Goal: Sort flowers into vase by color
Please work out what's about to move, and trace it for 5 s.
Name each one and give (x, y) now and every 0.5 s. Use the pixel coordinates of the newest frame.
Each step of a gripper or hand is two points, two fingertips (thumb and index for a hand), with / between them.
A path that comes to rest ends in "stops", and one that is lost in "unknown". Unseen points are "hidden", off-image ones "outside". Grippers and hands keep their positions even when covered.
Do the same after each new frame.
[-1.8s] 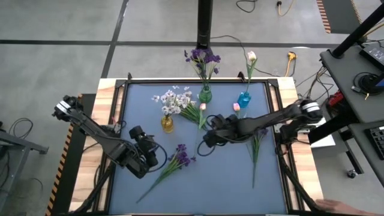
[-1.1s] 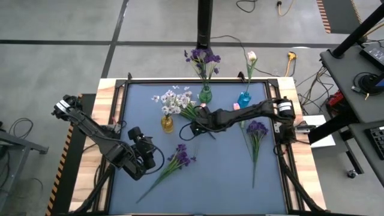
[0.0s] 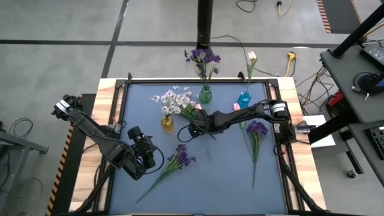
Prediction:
pink tulip: (202, 127) (201, 126) (205, 122) (224, 99) (248, 75) (261, 64) stops
human hand: outside outside outside (319, 208)/(313, 198) (319, 207)/(312, 198) (319, 207)/(311, 197) (319, 207)/(311, 197) (323, 209)/(314, 197) (329, 211)/(318, 197) stops
robot's right gripper: (200, 123)/(201, 122) (201, 122)/(201, 122) (206, 119)/(206, 119) (216, 106)/(216, 106) (255, 69)/(255, 69) (262, 63)/(262, 63) stops

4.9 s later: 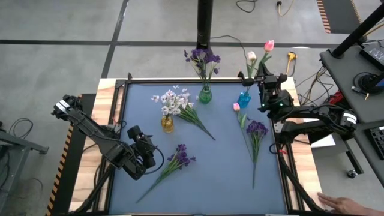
pink tulip: (261, 64) (258, 65) (255, 68) (252, 74) stops
purple flower bunch: (172, 167) (172, 167) (172, 167) (172, 167) (172, 167) (172, 167) (172, 167) (172, 167) (172, 167) (180, 169) (191, 169)
human hand: (329, 211)/(318, 197) (329, 211)/(318, 197) (329, 211)/(318, 197) (329, 211)/(318, 197) outside outside (324, 211)/(317, 202) (325, 211)/(318, 204) (326, 212)/(318, 205) (323, 210)/(315, 202) (320, 208)/(312, 198)
robot's left gripper: (153, 137)/(157, 145) (153, 137)/(157, 145) (153, 137)/(157, 145) (153, 137)/(157, 145) (153, 137)/(157, 145) (155, 139)/(159, 147) (160, 162)/(163, 170) (159, 169)/(163, 178) (158, 178)/(161, 187) (158, 181)/(158, 181) (173, 173)/(173, 173)
robot's right gripper: (261, 62)/(261, 62) (259, 63)/(259, 63) (256, 66)/(256, 66) (252, 73)/(253, 73) (248, 77)/(254, 77) (243, 88)/(254, 86) (239, 103)/(250, 99) (230, 133)/(236, 122) (229, 136)/(234, 125) (229, 136)/(233, 126) (228, 144)/(230, 133)

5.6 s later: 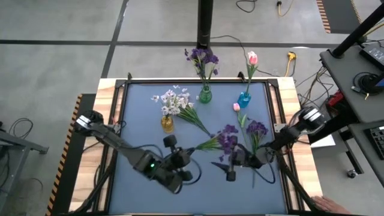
purple flower bunch: (214, 143) (215, 143) (217, 147) (218, 122) (220, 98) (221, 73) (212, 70) stops
robot's left gripper: (193, 149)/(193, 149) (195, 149)/(195, 149) (194, 149)/(195, 151) (186, 147)/(188, 156) (179, 143)/(181, 152) stops
robot's right gripper: (212, 161)/(213, 149) (200, 156)/(201, 145) (199, 150)/(200, 147) (200, 144)/(200, 143) (214, 99)/(214, 98) (212, 73)/(213, 72) (206, 74)/(207, 73) (207, 72)/(208, 72) (208, 74)/(208, 74) (208, 76)/(210, 74) (206, 79)/(213, 73)

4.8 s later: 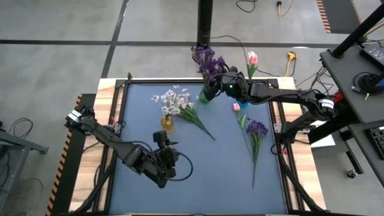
purple flower bunch: (212, 73) (212, 72) (213, 70) (213, 69) (213, 68) (209, 71) (203, 75) (206, 75) (211, 74) stops
purple flower bunch: (204, 66) (204, 66) (205, 65) (206, 64) (207, 64) (207, 65) (207, 67) (209, 67) stops
human hand: outside outside (328, 214)/(326, 208) (321, 209)/(316, 200) (316, 205)/(309, 195) (315, 204)/(308, 193) stops
robot's right gripper: (207, 78)/(212, 74) (206, 75)/(212, 70) (209, 72)/(210, 71) (210, 71)/(210, 71) (210, 72)/(210, 72) (206, 77)/(207, 76) (203, 82)/(203, 81) (204, 85)/(208, 81) (204, 88)/(210, 82) (204, 90)/(212, 82) (203, 94)/(211, 83)

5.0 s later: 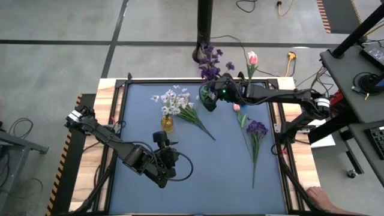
purple flower bunch: (210, 74) (210, 74) (211, 74) (212, 74) (214, 73) (210, 74) (205, 75) (202, 76) (203, 78) (201, 80) (199, 79)
purple flower bunch: (212, 67) (212, 67) (212, 67) (212, 67) (214, 67) (211, 67) (206, 67) (202, 67) (205, 67) (201, 70) (198, 72)
robot's right gripper: (203, 94)/(211, 83) (203, 99)/(210, 88) (201, 97)/(209, 88) (199, 99)/(207, 91) (199, 97)/(206, 87) (202, 107)/(206, 94) (205, 107)/(206, 93) (203, 107)/(206, 93) (203, 110)/(204, 95) (204, 110)/(204, 96) (204, 106)/(206, 92)

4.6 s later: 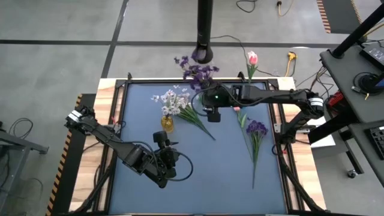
purple flower bunch: (200, 80) (199, 79) (199, 78) (202, 76) (204, 75) (206, 73) (205, 72) (207, 71) (209, 69) (211, 68) (203, 74)
purple flower bunch: (199, 71) (198, 72) (198, 71) (201, 69) (203, 68) (207, 67) (206, 66) (207, 66) (208, 66) (209, 65) (206, 66)
robot's left gripper: (178, 143)/(180, 152) (178, 141)/(181, 150) (178, 141)/(181, 150) (178, 141)/(181, 150) (177, 138)/(180, 147) (191, 144)/(194, 154) (197, 142)/(201, 151) (196, 139)/(202, 151) (196, 138)/(202, 151) (196, 137)/(202, 149) (192, 136)/(200, 148)
robot's right gripper: (203, 109)/(204, 95) (203, 105)/(205, 92) (205, 102)/(206, 94) (204, 104)/(207, 90) (202, 102)/(208, 89) (200, 99)/(206, 87) (200, 100)/(206, 87) (201, 96)/(209, 85) (201, 92)/(210, 83) (201, 93)/(209, 82) (200, 104)/(203, 90)

